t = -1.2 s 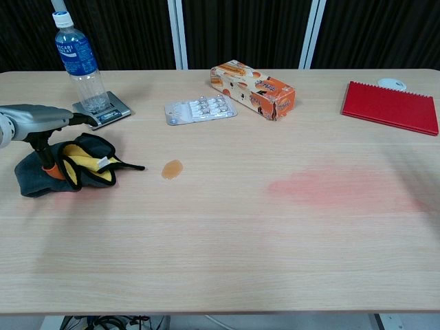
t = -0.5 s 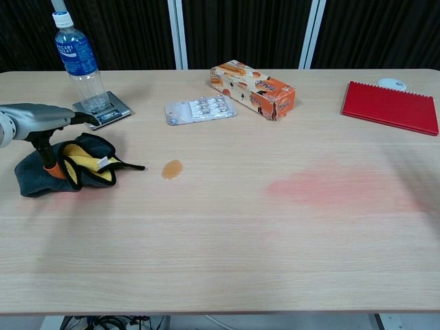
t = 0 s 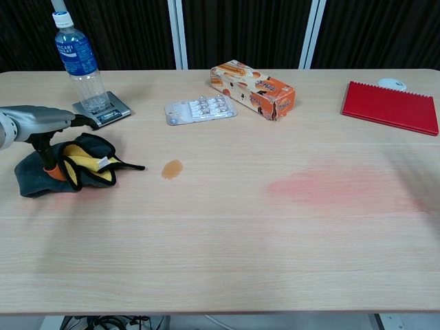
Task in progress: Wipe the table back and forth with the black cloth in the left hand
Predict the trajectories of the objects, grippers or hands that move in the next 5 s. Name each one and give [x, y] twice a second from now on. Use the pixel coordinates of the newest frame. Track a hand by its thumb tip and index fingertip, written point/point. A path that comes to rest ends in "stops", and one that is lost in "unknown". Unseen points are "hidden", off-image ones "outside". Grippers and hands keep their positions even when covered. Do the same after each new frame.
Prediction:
black and yellow cloth: [69, 166] [68, 161] [85, 149] [153, 146] [183, 164] [166, 167] [142, 160] [123, 153] [169, 170] [204, 181] [181, 166]
five-fingered robot hand: [65, 180]/[98, 129] [72, 166]/[89, 142] [87, 152]/[102, 129] [152, 149]/[168, 124] [183, 167]/[199, 142] [167, 170]/[181, 144] [143, 163]/[156, 137] [125, 157]/[139, 133] [174, 182]/[188, 154] [207, 193]/[223, 164] [184, 174]/[199, 147]

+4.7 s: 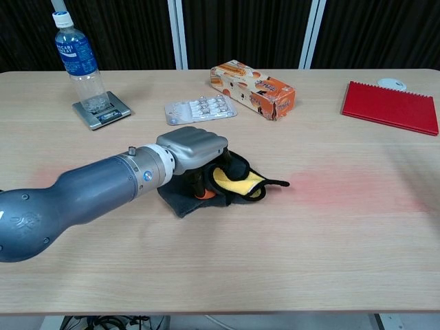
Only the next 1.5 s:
black and yellow cloth: [212, 183] [159, 155] [104, 135] [80, 143]
five-fingered robot hand: [214, 195]/[231, 166] [161, 161]/[176, 134] [105, 135]/[120, 110] [69, 138]/[87, 109]

